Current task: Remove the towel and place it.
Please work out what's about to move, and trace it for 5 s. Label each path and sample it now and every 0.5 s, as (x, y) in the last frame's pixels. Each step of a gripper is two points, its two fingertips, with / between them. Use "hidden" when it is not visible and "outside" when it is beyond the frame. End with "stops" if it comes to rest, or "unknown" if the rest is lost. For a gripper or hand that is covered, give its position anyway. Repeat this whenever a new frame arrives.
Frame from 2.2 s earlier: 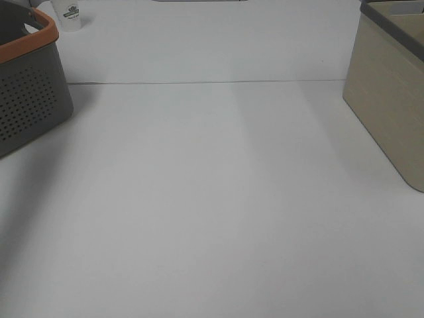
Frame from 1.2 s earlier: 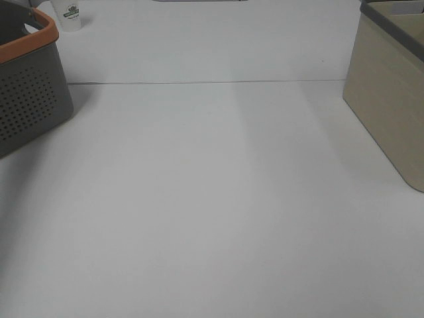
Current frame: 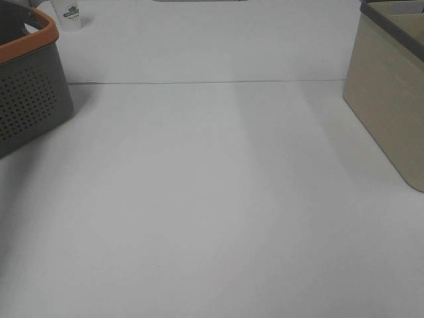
dark grey towel: hidden hidden hidden hidden hidden (54, 12) (175, 36) (184, 78) (193, 84) stops
right gripper: outside outside outside outside outside outside outside outside outside (345, 131)/(356, 118) (227, 173)/(256, 150)

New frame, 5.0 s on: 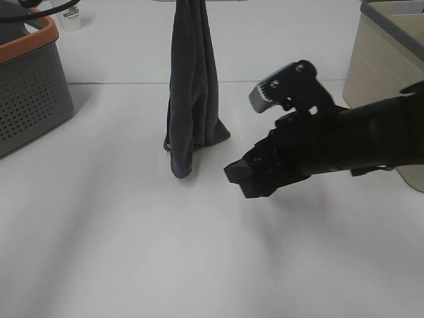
dark grey towel: (193, 85) (183, 85) (173, 86) (164, 83) (170, 75) (180, 73) (170, 76) (170, 77) (169, 78) (165, 78) (165, 80)
right gripper: (227, 173)/(256, 150) (198, 171)/(223, 149) (170, 169)/(191, 148) (147, 164)/(165, 144) (145, 158)/(162, 137) (156, 156)/(170, 131) (168, 144)/(178, 118) (199, 114)/(213, 90) (208, 105)/(223, 81) (164, 147)/(176, 119) (136, 159)/(145, 133)

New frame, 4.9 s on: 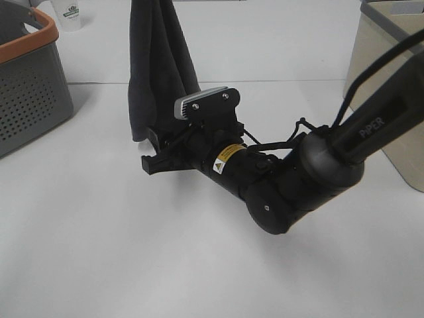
dark grey towel: (164, 79) (169, 82) (171, 82) (170, 83) (156, 76) (175, 71) (199, 66) (212, 53) (223, 40) (209, 119) (209, 145)
left gripper: outside outside outside outside outside outside outside outside outside (130, 118)/(129, 115) (131, 144)/(130, 141)
right gripper: (144, 164)/(152, 135) (116, 146)/(125, 126) (105, 148)/(116, 132) (113, 147)/(116, 144) (152, 147)/(155, 143) outside outside outside outside (272, 155)/(273, 151) (277, 186)/(278, 182)

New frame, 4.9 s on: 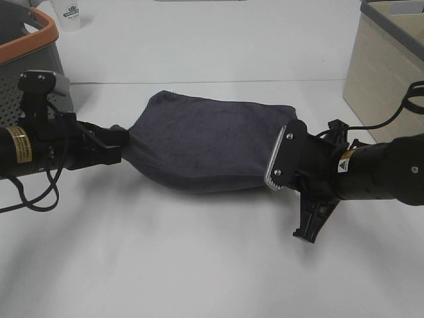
dark grey towel: (208, 142) (212, 153) (208, 160) stops
left gripper: (129, 138)/(127, 134) (135, 159)/(133, 154) (111, 142)/(89, 126) outside outside outside outside outside outside outside outside
right gripper: (276, 180)/(278, 176) (280, 203)/(281, 197) (289, 209)/(298, 179) outside outside outside outside outside outside outside outside

